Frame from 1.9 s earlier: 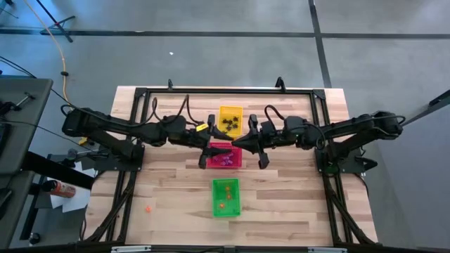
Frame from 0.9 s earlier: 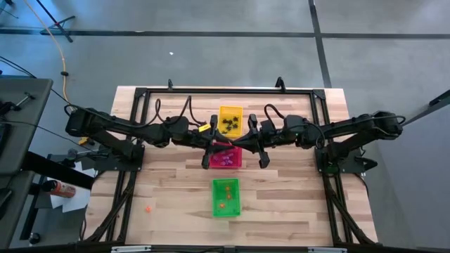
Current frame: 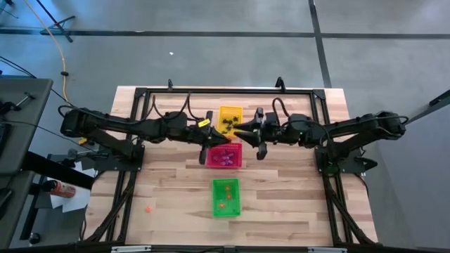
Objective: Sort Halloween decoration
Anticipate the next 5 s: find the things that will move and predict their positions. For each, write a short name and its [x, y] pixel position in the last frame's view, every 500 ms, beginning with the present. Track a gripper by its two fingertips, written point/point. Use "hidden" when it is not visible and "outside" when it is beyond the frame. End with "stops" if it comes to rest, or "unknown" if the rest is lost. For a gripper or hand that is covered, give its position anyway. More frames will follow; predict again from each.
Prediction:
small orange pumpkin: [230, 141] [219, 153] [223, 186] hidden hidden hidden [226, 195] stops
robot's left gripper: [232, 141]/[232, 141] [218, 154]/[218, 154] [223, 188]/[223, 188] [224, 192]/[224, 192] [224, 192]/[224, 192] [216, 176]/[214, 184] [208, 138]/[208, 148] [196, 133]/[196, 141] [196, 134]/[196, 143] [196, 134]/[196, 142] [188, 121]/[192, 126]
robot's right gripper: [234, 132]/[234, 127] [239, 132]/[239, 119] [238, 136]/[239, 124] [239, 132]/[242, 121] stops

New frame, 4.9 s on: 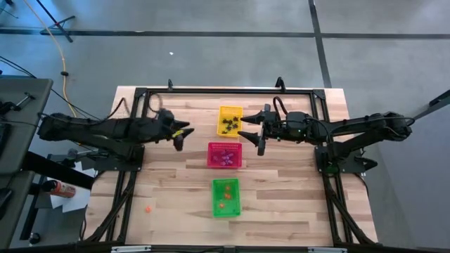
robot's left gripper: [190, 124]/[194, 129] [163, 120]/[168, 123] [158, 123]/[163, 126] [158, 124]/[164, 126] [159, 127]/[163, 128] [168, 122]/[168, 122] [198, 111]/[198, 111] [211, 135]/[211, 135] [213, 137]/[213, 137] stops

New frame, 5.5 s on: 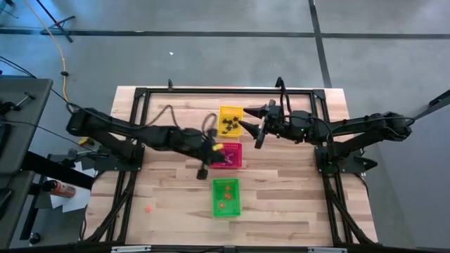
robot's left gripper: [227, 161]/[227, 161] [240, 188]/[240, 188] [229, 198]/[229, 198] [228, 194]/[227, 195] [229, 190]/[225, 197] [219, 167]/[216, 177] [204, 136]/[206, 146] [202, 137]/[203, 146] [203, 142]/[202, 152] [198, 150]/[197, 160] [165, 187]/[160, 197]
robot's right gripper: [239, 121]/[243, 110] [242, 129]/[247, 119] [244, 126]/[251, 117] [245, 127]/[251, 118] [245, 125]/[252, 116] [246, 128]/[253, 119] [247, 132]/[253, 123] [238, 135]/[239, 124] [240, 150]/[239, 136] [240, 151]/[239, 137] [240, 154]/[239, 141]

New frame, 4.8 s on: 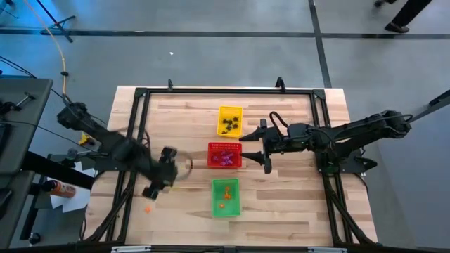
small orange pumpkin: [148, 209] hidden hidden hidden hidden hidden hidden hidden hidden [208, 120] [209, 122]
robot's left gripper: [177, 173]/[173, 183] [152, 202]/[146, 211] [147, 205]/[143, 215] [150, 202]/[147, 212] [149, 203]/[146, 212] [149, 202]/[147, 210] [149, 206]/[149, 207] [154, 203]/[154, 203] [178, 179]/[178, 179] [211, 129]/[211, 129] [211, 122]/[211, 122]

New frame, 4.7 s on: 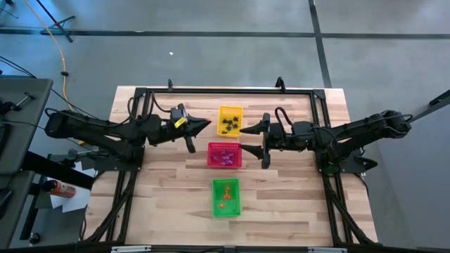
small orange pumpkin: [208, 120] [209, 124] [210, 125] [210, 125] [210, 127] [210, 128] [213, 136] hidden hidden hidden hidden
robot's left gripper: [211, 121]/[211, 121] [212, 124]/[212, 124] [212, 125]/[212, 125] [212, 125]/[212, 125] [213, 128]/[213, 128] [213, 128]/[213, 128] [214, 133]/[214, 133] [226, 167]/[226, 167] [229, 194]/[229, 194] [225, 196]/[225, 196] [225, 195]/[225, 195]
robot's right gripper: [239, 145]/[240, 131] [239, 144]/[240, 131] [238, 136]/[241, 123] [239, 139]/[241, 125] [239, 141]/[240, 127] [239, 141]/[240, 127] [239, 140]/[240, 126] [243, 128]/[247, 114] stops

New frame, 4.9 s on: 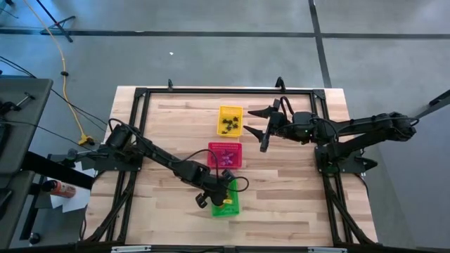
robot's left gripper: [225, 195]/[225, 195] [226, 194]/[224, 195] [226, 195]/[221, 199] [224, 176]/[218, 185] [209, 127]/[208, 138] [194, 97]/[196, 108] [205, 109]/[206, 118] [202, 117]/[202, 127] [200, 139]/[199, 149] [192, 197]/[192, 197] [206, 193]/[206, 193]
robot's right gripper: [244, 126]/[248, 113] [244, 126]/[248, 113] [244, 126]/[248, 113] [244, 125]/[249, 112] [244, 124]/[249, 111] [249, 120]/[254, 108] [271, 114]/[274, 103] [258, 125]/[261, 112] stops

